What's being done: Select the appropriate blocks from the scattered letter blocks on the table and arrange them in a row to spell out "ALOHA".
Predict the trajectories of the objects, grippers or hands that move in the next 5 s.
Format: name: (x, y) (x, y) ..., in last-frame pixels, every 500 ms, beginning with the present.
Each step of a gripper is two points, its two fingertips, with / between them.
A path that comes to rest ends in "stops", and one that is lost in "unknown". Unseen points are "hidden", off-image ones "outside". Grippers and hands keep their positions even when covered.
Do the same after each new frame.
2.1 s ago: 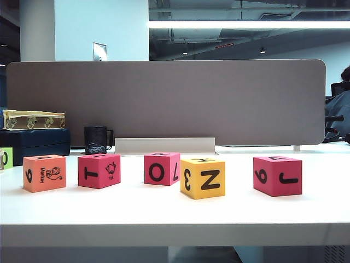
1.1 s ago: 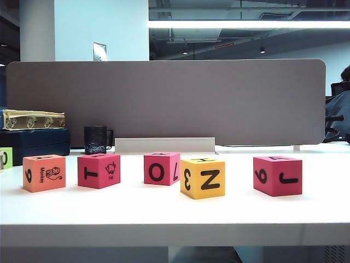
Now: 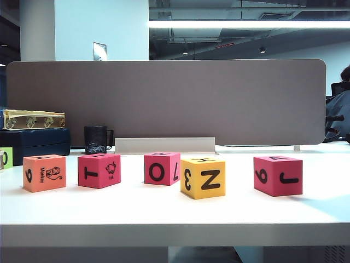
orange letter block with monkey: (44, 173) (44, 173) (44, 173) (44, 173) (44, 173) (46, 174) (52, 175) (61, 175) (66, 175) stops
red letter block with T: (99, 171) (99, 171) (99, 171) (99, 171) (99, 171) (99, 171) (100, 171) (104, 170) (108, 170) stops
robot's left gripper: outside (12, 90)/(31, 85) (18, 131)/(51, 125) (21, 153)/(56, 153) (21, 160)/(55, 163) (30, 169)/(58, 171) (33, 175)/(64, 172) (41, 177)/(74, 172) (46, 178)/(81, 169) (37, 178)/(78, 171) (65, 134)/(103, 128)
robot's right gripper: outside (263, 17)/(264, 18) outside outside/(197, 1) (198, 1)/(199, 2) (198, 1)/(199, 2) (199, 6)/(200, 7) (201, 7)/(202, 8) (201, 7)/(203, 8) (202, 7)/(203, 8) (206, 9)/(207, 10)

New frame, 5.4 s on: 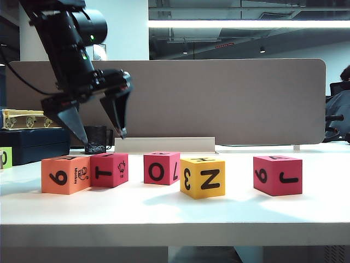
red letter block with T: (109, 170) (109, 170) (109, 170) (114, 168) (126, 160) (112, 167) (103, 169) (108, 174) (116, 173) (127, 172) (120, 175)
robot's left gripper: (87, 143)/(123, 137) (96, 159)/(131, 156) (100, 160)/(127, 158) (102, 160)/(124, 159) (119, 151)/(140, 149) (106, 157)/(129, 155) (97, 159)/(121, 158) (94, 159)/(124, 158) (95, 158)/(126, 157) (103, 156)/(140, 153) (101, 154)/(136, 155)

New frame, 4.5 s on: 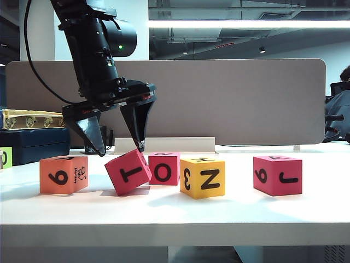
red letter block with T: (128, 172) (121, 175) (120, 175) (120, 175) (115, 175) (98, 175) (95, 175) stops
robot's left gripper: (103, 156)/(140, 152) (99, 154)/(134, 156) (116, 150)/(143, 152) (156, 144)/(158, 144) (135, 162)/(136, 163) (118, 165)/(119, 166) (154, 135)/(163, 136) (153, 137)/(180, 136) (142, 156)/(152, 157) (159, 157)/(160, 157) (165, 162)/(166, 162)
robot's right gripper: outside outside (219, 3)/(220, 4) (220, 4)/(221, 5) (221, 4)/(222, 5) (220, 4)/(221, 5) (241, 12)/(242, 12) outside outside outside outside

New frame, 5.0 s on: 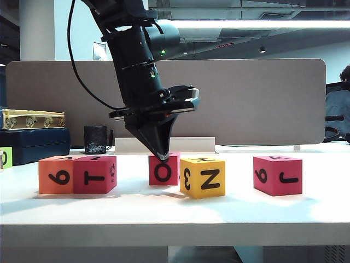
red letter block with O and rabbit: (165, 169) (165, 166) (165, 163) (166, 162) (166, 162) (166, 162) (169, 162) (168, 162) (165, 159) (156, 141) (149, 150)
robot's left gripper: (165, 162)/(166, 162) (169, 155)/(170, 155) (163, 143)/(164, 144) (157, 127)/(167, 129) (155, 130)/(185, 126) (150, 149)/(186, 142) (156, 158)/(186, 153) (156, 157)/(180, 155) (155, 157)/(175, 156) (145, 136)/(167, 134) (135, 147)/(158, 144)

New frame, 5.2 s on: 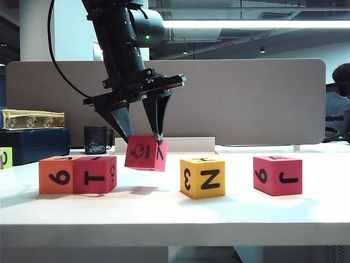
red letter block with O and rabbit: (146, 153) (140, 157) (136, 162) (135, 167) (135, 166) (137, 166) (133, 168) (125, 172) stops
robot's left gripper: (135, 148)/(159, 145) (130, 150)/(155, 147) (125, 152)/(160, 148) (128, 152)/(162, 148) (124, 151)/(158, 149) (114, 148)/(147, 150) (104, 141)/(132, 149) (93, 128)/(121, 135) (155, 133)/(180, 130) (165, 153)/(197, 153) (182, 161)/(214, 161)

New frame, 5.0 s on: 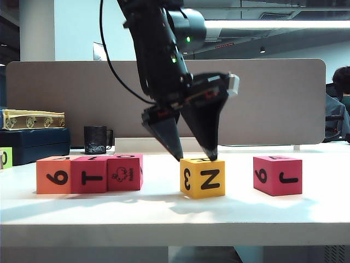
yellow letter block: (203, 178) (204, 177) (198, 173) (187, 171) stops
red letter block with J and 9: (278, 176) (278, 176) (278, 176) (278, 176) (278, 176) (278, 176) (278, 176) (278, 176) (280, 175) (284, 174) (288, 177)
robot's left gripper: (182, 161)/(214, 162) (191, 171)/(215, 173) (183, 164)/(207, 166) (173, 162)/(200, 164) (175, 138)/(215, 139) (105, 64)/(141, 56) outside outside outside outside outside
robot's right gripper: outside outside outside outside outside (287, 6)/(288, 6) (246, 99)/(266, 99) (271, 150)/(311, 148) (249, 161)/(289, 164) (249, 147)/(294, 150) (252, 144)/(297, 145)

